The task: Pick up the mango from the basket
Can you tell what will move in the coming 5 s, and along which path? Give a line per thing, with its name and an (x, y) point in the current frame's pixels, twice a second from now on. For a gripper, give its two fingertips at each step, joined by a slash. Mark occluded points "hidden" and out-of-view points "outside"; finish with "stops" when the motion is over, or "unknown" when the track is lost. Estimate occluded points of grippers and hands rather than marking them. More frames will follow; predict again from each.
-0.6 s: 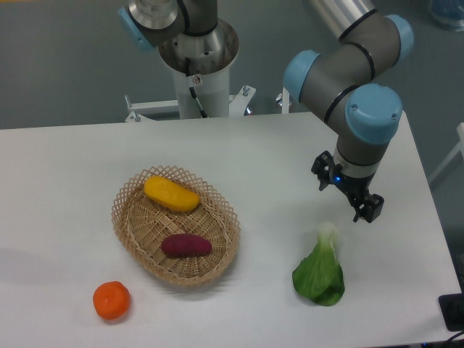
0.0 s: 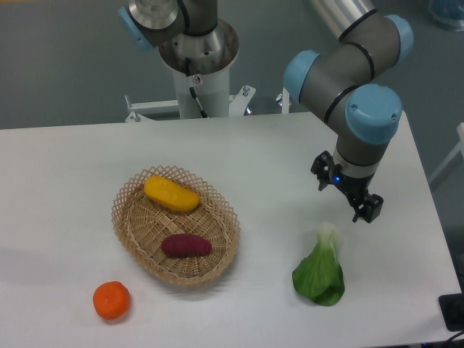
yellow mango: (171, 194) (171, 194) (171, 194) (171, 194) (171, 194) (171, 194) (171, 194) (171, 196) (168, 200) (164, 206) (170, 210)
gripper: (357, 217)/(325, 188) (347, 222)/(316, 193) (297, 235)/(273, 203) (234, 238)/(218, 202) (196, 230)/(188, 193) (184, 218)/(181, 181) (176, 214)/(174, 178) (170, 215)/(170, 179) (169, 216)/(167, 185) (165, 214)/(161, 199) (166, 220)/(162, 206)

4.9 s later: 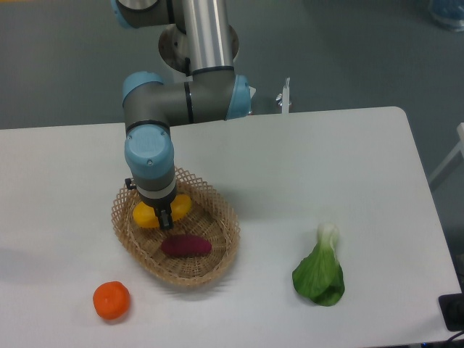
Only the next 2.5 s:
yellow mango: (162, 210) (201, 210) (239, 210) (277, 210) (301, 210) (307, 210)
gripper: (164, 219)/(161, 206) (193, 218)/(186, 201) (250, 219)/(238, 204) (297, 215)/(280, 201) (321, 214)/(303, 199) (324, 214)/(306, 200)

